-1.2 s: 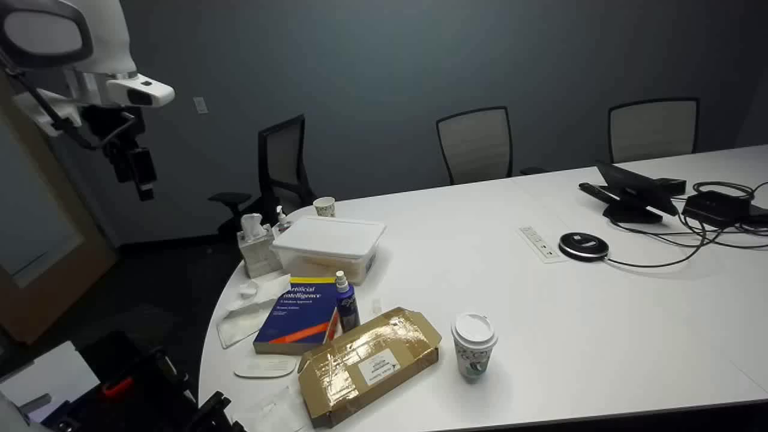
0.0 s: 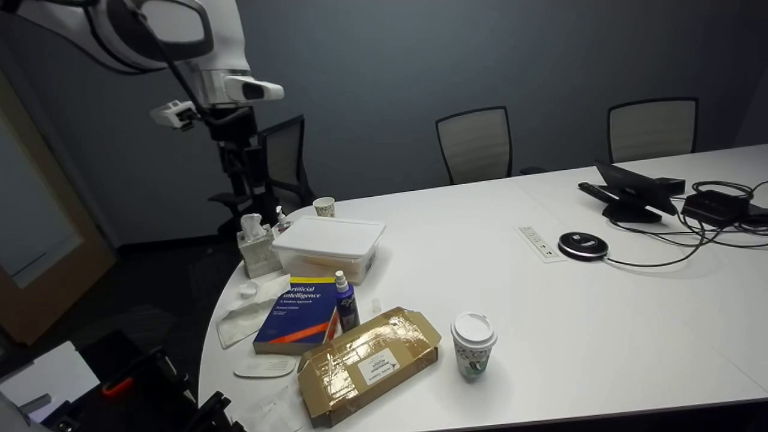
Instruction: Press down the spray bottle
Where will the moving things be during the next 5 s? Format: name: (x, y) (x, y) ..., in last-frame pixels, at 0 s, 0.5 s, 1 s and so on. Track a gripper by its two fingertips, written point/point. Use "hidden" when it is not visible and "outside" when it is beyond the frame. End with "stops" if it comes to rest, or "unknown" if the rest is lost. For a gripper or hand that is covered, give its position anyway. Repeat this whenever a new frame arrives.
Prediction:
gripper: (261, 205)/(242, 195) (295, 227)/(279, 216) (309, 246)/(296, 231) (331, 262)/(318, 245) (340, 265)/(333, 257) (336, 270)/(336, 270) (338, 272)/(338, 271) (337, 272)/(337, 272) (335, 273)/(335, 273) (327, 276)/(327, 276) (335, 280)/(335, 279)

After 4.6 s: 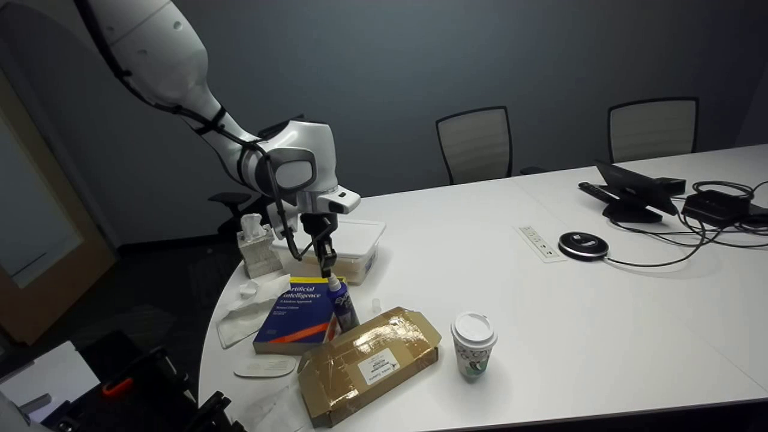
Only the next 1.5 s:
gripper: (327, 276)/(327, 276) (338, 280)/(338, 280) (343, 258)/(339, 252) (337, 231)/(326, 218)

